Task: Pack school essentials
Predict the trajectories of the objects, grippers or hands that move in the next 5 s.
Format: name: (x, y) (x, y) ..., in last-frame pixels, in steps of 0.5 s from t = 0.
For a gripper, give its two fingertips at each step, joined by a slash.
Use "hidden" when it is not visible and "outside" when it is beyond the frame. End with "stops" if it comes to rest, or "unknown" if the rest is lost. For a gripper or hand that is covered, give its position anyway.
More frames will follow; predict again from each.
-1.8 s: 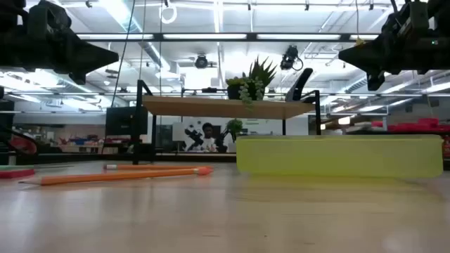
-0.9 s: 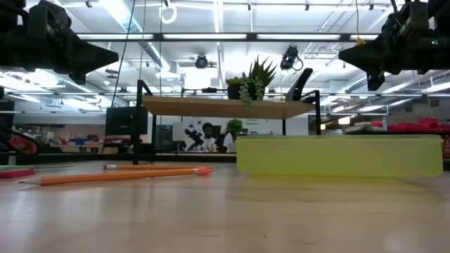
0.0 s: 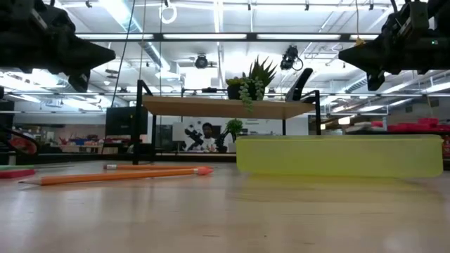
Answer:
robot's left gripper: (115, 57)/(114, 55) (114, 70)/(112, 67) (122, 76)/(120, 74) (124, 69)/(124, 66) (118, 104)/(120, 99) (120, 119)/(122, 112) (116, 109)/(115, 101) (127, 121)/(126, 114) (150, 148)/(155, 146) (184, 152)/(198, 149) (202, 157)/(218, 155)
robot's right gripper: (339, 55)/(338, 56) (339, 55)/(338, 56) (336, 57)/(336, 59) (336, 26)/(336, 29) (315, 12)/(315, 14) (318, 7)/(318, 9) (317, 16)/(317, 18) (317, 12)/(317, 14) (319, 4)/(319, 6) stops

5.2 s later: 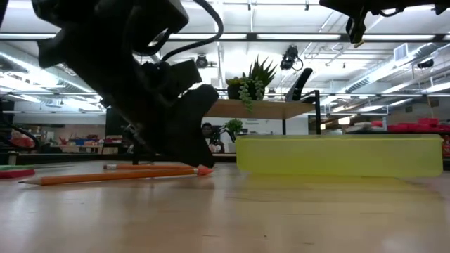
orange pencil with eraser cap: (120, 176) (120, 176) (118, 177) (120, 169) (124, 136) (172, 98) (219, 60) (270, 52) (284, 51) (288, 48) (291, 48)
robot's left gripper: (200, 165)/(214, 165) (208, 177)/(217, 177) (209, 182)/(211, 182) (213, 175)/(216, 176) (223, 141)/(225, 140) (249, 99)/(251, 97) (302, 51)/(304, 48) (352, 37)/(354, 33) (367, 35)/(370, 31) (370, 28)/(373, 24) (371, 22)/(374, 18)
robot's right gripper: outside/(320, 2) outside outside outside outside outside outside outside outside outside outside

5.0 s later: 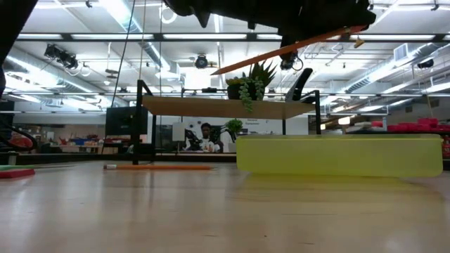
orange pencil with eraser cap: (291, 48) (328, 79) (343, 101) (344, 116) (344, 132) (345, 148) (345, 164) (345, 170) stops
robot's left gripper: (371, 22)/(374, 18) (398, 53)/(402, 50) (431, 93)/(435, 91) (432, 111)/(437, 108) (428, 130)/(432, 128) (427, 130)/(434, 127) (424, 124)/(435, 118) (394, 92)/(401, 85) (350, 93)/(355, 87) (271, 106)/(271, 102) (222, 133)/(221, 130)

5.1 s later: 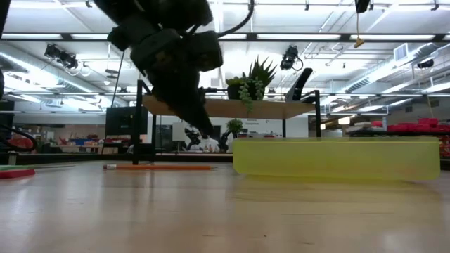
orange pencil with small eraser: (160, 167) (160, 167) (160, 167) (160, 167) (160, 167) (160, 167) (160, 167) (160, 167) (160, 167) (167, 160) (174, 152)
robot's left gripper: (213, 134)/(211, 132) (168, 138)/(167, 137) (139, 146)/(138, 145) (131, 145)/(131, 144) (134, 145)/(135, 145) (137, 137)/(138, 135) (137, 137)/(138, 136) (148, 148)/(149, 147) (148, 168)/(149, 169) (151, 172)/(151, 172) (162, 168)/(162, 168)
robot's right gripper: outside outside outside outside outside outside (307, 1)/(307, 2) outside/(306, 1) stops

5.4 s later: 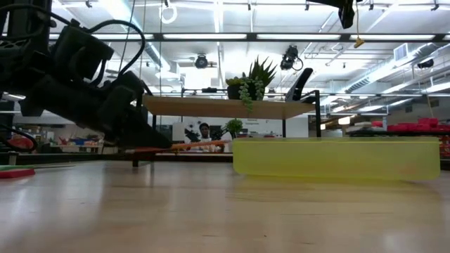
orange pencil with small eraser: (179, 146) (228, 125) (295, 112) (344, 118) (348, 139) (349, 132) (346, 132) (339, 149) (336, 169) stops
robot's left gripper: (171, 147)/(171, 147) (214, 126)/(214, 125) (277, 112)/(277, 111) (328, 115)/(329, 115) (329, 139)/(331, 138) (318, 137)/(319, 136) (309, 136)/(309, 135) (310, 135)/(310, 134) (310, 136)/(312, 132) (280, 108)/(281, 102) (172, 131)/(171, 129)

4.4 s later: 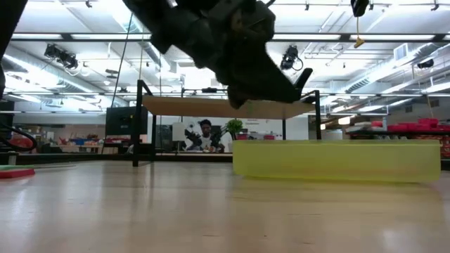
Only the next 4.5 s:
robot's left gripper: (294, 101)/(295, 95) (196, 134)/(194, 131) (76, 148)/(76, 145) outside outside outside outside outside outside outside

